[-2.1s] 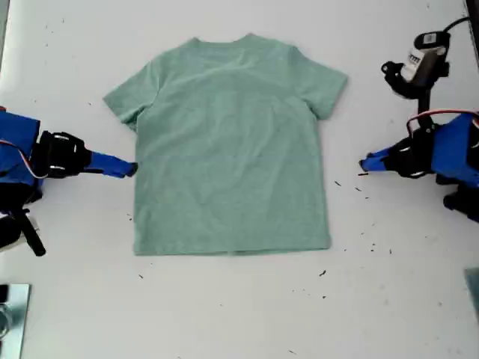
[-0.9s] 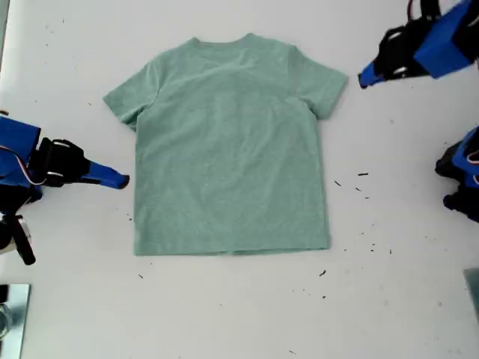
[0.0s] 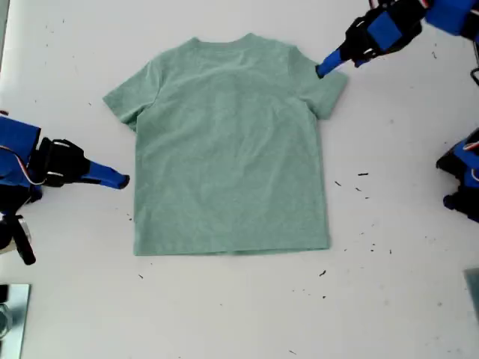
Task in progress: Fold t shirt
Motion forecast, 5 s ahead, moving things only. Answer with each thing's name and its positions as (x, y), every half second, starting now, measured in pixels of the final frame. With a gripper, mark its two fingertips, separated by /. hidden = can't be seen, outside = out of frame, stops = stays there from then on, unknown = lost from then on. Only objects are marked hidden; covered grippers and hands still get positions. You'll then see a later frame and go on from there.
robot's left gripper: (123, 187)/(123, 187) (123, 187)/(123, 187) (123, 187)/(123, 187) (123, 187)/(123, 187) (123, 187)/(123, 187) (123, 188)/(123, 187) (120, 186)/(120, 186) (113, 99)/(114, 98) (120, 66)/(143, 63) (132, 95)/(152, 95) (141, 83)/(142, 83)
robot's right gripper: (354, 56)/(328, 62) (344, 76)/(332, 80) (342, 69)/(342, 69) (277, 60)/(276, 60) (234, 84)/(212, 90) (316, 82)/(312, 83) (382, 151)/(380, 152) (377, 153)/(375, 153) stops

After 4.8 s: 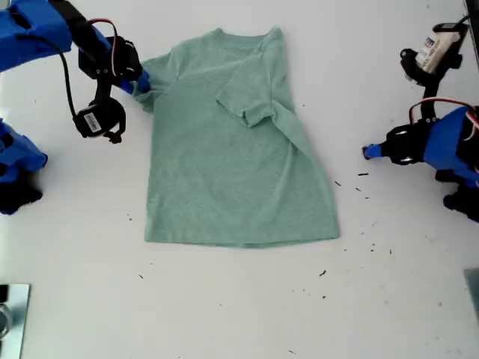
mint green t-shirt: (233, 145) (229, 142) (239, 152) (239, 152) (239, 152) (239, 152) (240, 152) (246, 152) (252, 152) (254, 152) (250, 151)
robot's left gripper: (141, 97)/(146, 97) (152, 60)/(152, 60) (237, 94)/(238, 94) (220, 57)/(241, 58) (136, 124)/(136, 124) (127, 156)/(127, 156) stops
robot's right gripper: (374, 152)/(372, 152) (373, 152)/(371, 152) (373, 152)/(371, 153) (373, 152)/(371, 152) (373, 152)/(371, 152) (374, 154)/(372, 155) (344, 171)/(319, 186) (346, 185)/(322, 201) (334, 196)/(331, 198) (345, 191)/(345, 191) (274, 202)/(274, 203)

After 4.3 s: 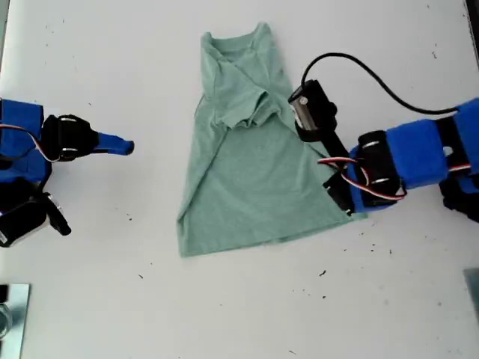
mint green t-shirt: (256, 153) (251, 151) (247, 150) (242, 149) (242, 149) (242, 149) (242, 149) (238, 148) (225, 146) (222, 143) (228, 142)
robot's left gripper: (129, 156)/(129, 156) (129, 156)/(129, 156) (129, 156)/(129, 156) (129, 156)/(129, 156) (129, 157)/(129, 157) (105, 201)/(105, 201) (144, 227)/(166, 235) (173, 211)/(196, 217) (153, 192)/(154, 192) (173, 188)/(174, 188) (222, 211)/(243, 219)
robot's right gripper: (348, 192)/(348, 193) (298, 199)/(297, 199) (261, 206)/(248, 214) (294, 193)/(274, 208) (378, 166)/(377, 167) stops

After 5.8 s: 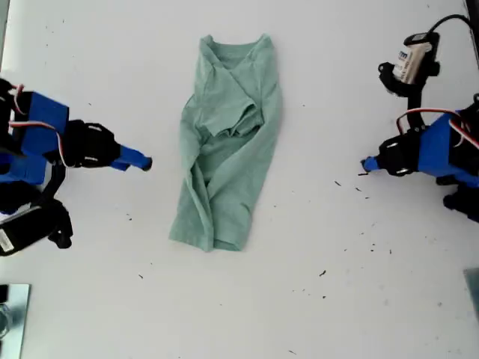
mint green t-shirt: (228, 143) (228, 143) (228, 143) (228, 143) (228, 142) (228, 150) (231, 174) (229, 133) (230, 110) (233, 104) (237, 100)
robot's left gripper: (136, 165)/(147, 165) (124, 177)/(128, 176) (136, 189)/(154, 189) (172, 221)/(195, 229) (174, 223)/(193, 230) (197, 241)/(197, 241) (210, 266)/(210, 266) (206, 175)/(206, 175) (200, 95)/(218, 96) (148, 51)/(160, 47) (129, 130)/(129, 130)
robot's right gripper: (377, 166)/(376, 166) (377, 166)/(376, 166) (346, 176)/(321, 187) (268, 217)/(242, 226) (253, 222)/(230, 229) (261, 227)/(258, 228) (274, 252)/(271, 254) (269, 158)/(266, 159) (262, 77)/(239, 80) (329, 36)/(303, 26) (371, 124)/(366, 123)

